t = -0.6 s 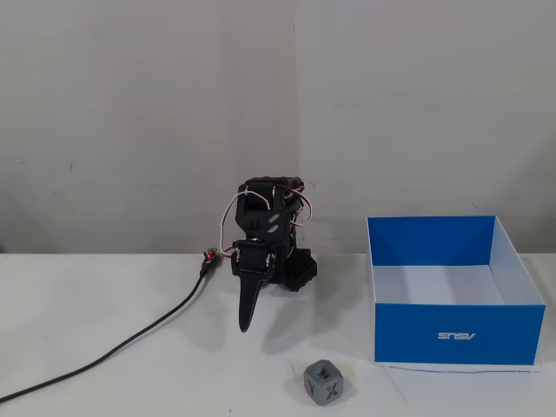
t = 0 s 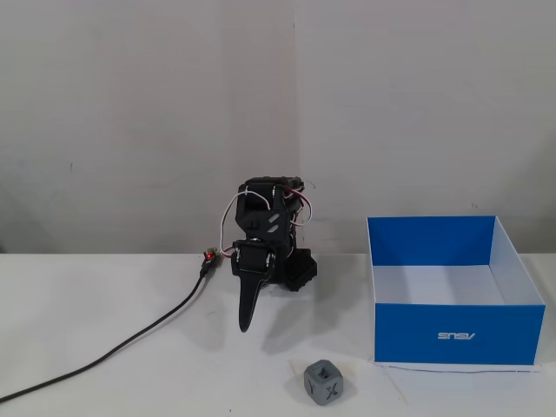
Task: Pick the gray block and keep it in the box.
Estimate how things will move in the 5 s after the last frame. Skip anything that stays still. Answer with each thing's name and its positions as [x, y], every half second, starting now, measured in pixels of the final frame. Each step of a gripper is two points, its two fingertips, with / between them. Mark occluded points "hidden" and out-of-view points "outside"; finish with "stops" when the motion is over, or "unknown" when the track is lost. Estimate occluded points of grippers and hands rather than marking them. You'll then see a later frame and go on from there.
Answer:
gray block: [323, 382] [323, 382] [323, 382] [323, 382] [323, 382] [323, 382] [323, 382] [323, 382] [323, 381] [321, 376] [329, 361]
gripper: [249, 334]/[249, 334] [249, 334]/[249, 334] [249, 334]/[249, 334] [254, 335]/[254, 335] [275, 325]/[275, 325] [294, 325]/[294, 325] [313, 342]/[324, 354] [317, 363]/[333, 385] [317, 371]/[331, 392] [317, 374]/[327, 389] [320, 367]/[330, 381]

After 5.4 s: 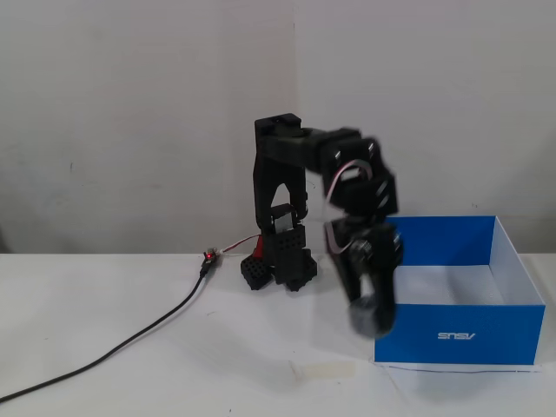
gray block: [369, 316] [427, 236] hidden hidden hidden hidden hidden hidden hidden hidden hidden
gripper: [363, 323]/[379, 332] [420, 244]/[440, 243] [430, 242]/[461, 240] [408, 266]/[417, 267] [307, 307]/[307, 307] [260, 323]/[260, 323] [259, 330]/[259, 330] [261, 329]/[261, 329] [257, 334]/[257, 334] stops

